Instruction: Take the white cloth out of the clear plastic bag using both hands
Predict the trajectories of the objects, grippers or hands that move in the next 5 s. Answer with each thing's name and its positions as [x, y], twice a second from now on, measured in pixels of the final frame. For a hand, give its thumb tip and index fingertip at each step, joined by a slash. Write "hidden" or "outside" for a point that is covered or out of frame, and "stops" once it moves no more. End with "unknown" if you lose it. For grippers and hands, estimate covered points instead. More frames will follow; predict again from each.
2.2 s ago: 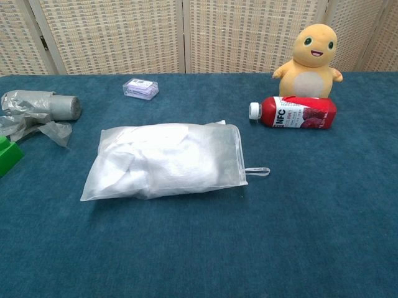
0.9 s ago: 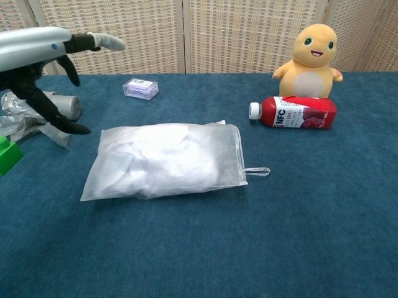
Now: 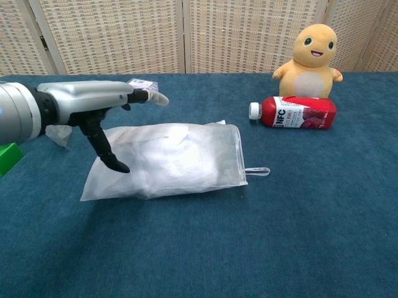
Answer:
clear plastic bag: [168, 161] [168, 161] [167, 161] [166, 160] [168, 159] [170, 149] [173, 131] [182, 111] [191, 82] [198, 62] [203, 60]
white cloth: [160, 160] [160, 160] [160, 160] [161, 160] [163, 160] [165, 152] [169, 134] [178, 113] [185, 85] [191, 65] [196, 62]
left robot hand: [129, 171]/[168, 103] [125, 179]/[159, 119] [127, 179]/[158, 122] [130, 179]/[158, 122] [137, 173]/[165, 120] [148, 165]/[165, 121] [159, 147]/[168, 105] [164, 132]/[171, 82] [167, 107]/[173, 47] [170, 88]/[175, 21] [176, 84]/[181, 17]
right robot hand: outside outside outside outside outside outside outside [397, 86]/[379, 45] [370, 75]/[356, 36] [333, 63]/[324, 26] [314, 61]/[308, 23]

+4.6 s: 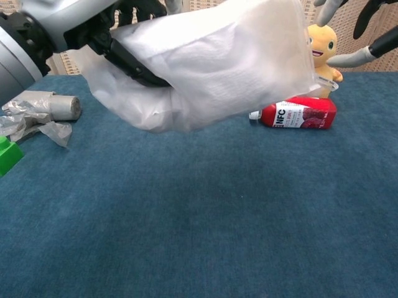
clear plastic bag: [200, 60] [205, 60] [203, 58] [196, 58] [189, 64] [184, 69] [183, 74] [186, 89] [203, 112] [234, 121] [225, 111]
white cloth: [193, 63] [198, 62] [195, 61] [193, 60] [190, 66] [187, 70] [186, 75] [188, 89] [205, 112] [234, 120] [224, 111]
left robot hand: [172, 86]/[177, 19] [178, 84]/[183, 16] [175, 81]/[182, 14] [175, 80]/[181, 13] [170, 81]/[180, 18] [166, 82]/[178, 23] [162, 87]/[181, 26] [154, 105]/[183, 27] [141, 123]/[176, 30] [138, 133]/[173, 54] [134, 139]/[168, 69]
right robot hand: [326, 61]/[318, 25] [309, 60]/[305, 22] [294, 61]/[287, 22] [275, 66]/[264, 26] [261, 74]/[250, 36] [252, 76]/[240, 44] [247, 74]/[235, 48] [241, 80]/[230, 55] [241, 95]/[232, 70] [253, 103]/[245, 78] [244, 92]/[236, 67]

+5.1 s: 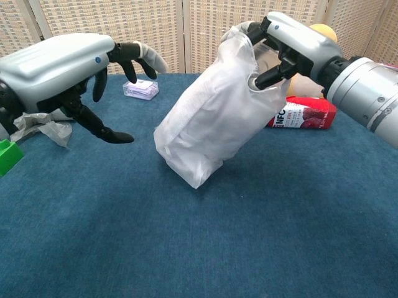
clear plastic bag: [221, 109] [208, 116] [223, 125] [233, 131] [241, 130] [245, 129] [246, 130] stops
white cloth: [220, 109] [208, 116] [223, 124] [234, 130] [242, 129] [245, 129] [247, 129] [247, 129] stops
left robot hand: [134, 140]/[167, 71] [125, 142]/[157, 78] [135, 143]/[163, 91] [144, 149]/[169, 107] [166, 162]/[194, 121] [185, 176]/[216, 137] [189, 186]/[220, 149] [198, 193]/[227, 155] [204, 201]/[231, 166] [204, 203]/[228, 170] [199, 200]/[219, 169]
right robot hand: [241, 89]/[233, 63] [228, 96]/[221, 72] [251, 110]/[244, 88] [270, 121]/[264, 101] [278, 121]/[273, 102] [282, 121]/[277, 102] [283, 122]/[278, 103] [285, 122]/[280, 103] [286, 122]/[281, 104] [287, 124]/[281, 106] [288, 126]/[282, 107]

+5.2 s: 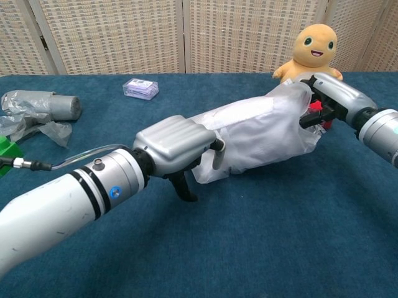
clear plastic bag: [249, 131] [249, 132] [250, 133] [250, 133] [250, 133] [250, 134] [251, 134] [251, 135] [252, 133] [252, 128] [240, 122]
white cloth: [250, 130] [251, 131] [251, 132] [252, 133] [252, 133] [252, 133] [253, 134] [253, 134] [255, 132] [258, 127] [264, 119]
left robot hand: [197, 199]/[216, 169] [199, 195]/[214, 167] [203, 191]/[213, 166] [206, 188]/[214, 165] [207, 185]/[213, 167] [206, 185]/[211, 169] [206, 183]/[209, 171] [207, 179]/[206, 172] [204, 173]/[201, 169] [189, 162]/[186, 158] [157, 145]/[153, 140]
right robot hand: [288, 126]/[282, 108] [289, 127]/[283, 109] [290, 129]/[285, 111] [291, 130]/[286, 112] [290, 130]/[286, 112] [290, 130]/[286, 112] [291, 131]/[286, 113] [291, 132]/[286, 115] [294, 130]/[289, 112] [300, 123]/[296, 105] [313, 111]/[311, 94]

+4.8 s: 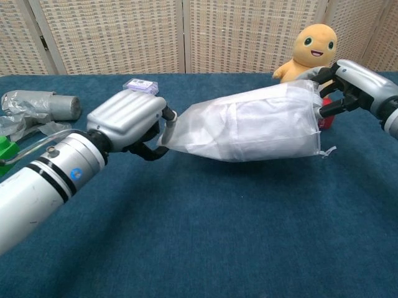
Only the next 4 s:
clear plastic bag: [250, 124] [221, 116] [183, 128] [146, 125] [134, 122] [132, 127] [133, 137] stops
white cloth: [262, 122] [268, 112] [294, 112] [294, 108] [293, 111] [292, 123] [290, 137] stops
left robot hand: [168, 148]/[164, 144] [136, 137]/[131, 133] [105, 125]/[101, 121] [68, 119]/[63, 115] [59, 124]/[64, 90] [55, 123]/[70, 60] [47, 107]/[59, 35] outside outside
right robot hand: [308, 115]/[305, 98] [324, 102]/[324, 86] [346, 84]/[349, 70] [353, 72]/[358, 59] [349, 73]/[354, 61] [342, 76]/[342, 47] [344, 77]/[336, 23] [383, 78]/[368, 32] outside

